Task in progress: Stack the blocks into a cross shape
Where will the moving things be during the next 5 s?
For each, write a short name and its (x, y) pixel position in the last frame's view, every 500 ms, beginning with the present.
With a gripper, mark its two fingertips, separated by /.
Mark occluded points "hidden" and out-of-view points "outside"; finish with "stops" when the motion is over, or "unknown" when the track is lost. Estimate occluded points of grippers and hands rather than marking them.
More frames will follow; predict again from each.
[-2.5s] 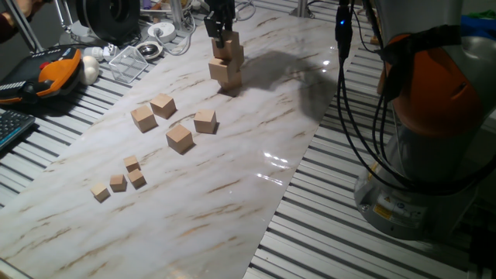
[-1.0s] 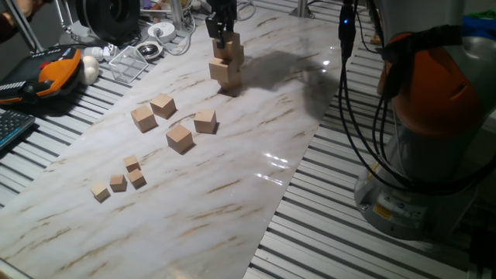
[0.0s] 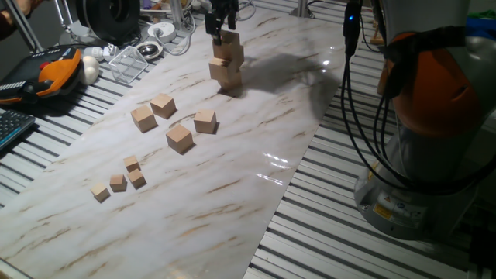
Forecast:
gripper: (217, 44)/(231, 30) (214, 38)/(226, 26) (210, 46)/(217, 39) (209, 54)/(211, 53) (209, 67)/(209, 67) (211, 70)/(211, 70) (215, 70)/(215, 70) stops

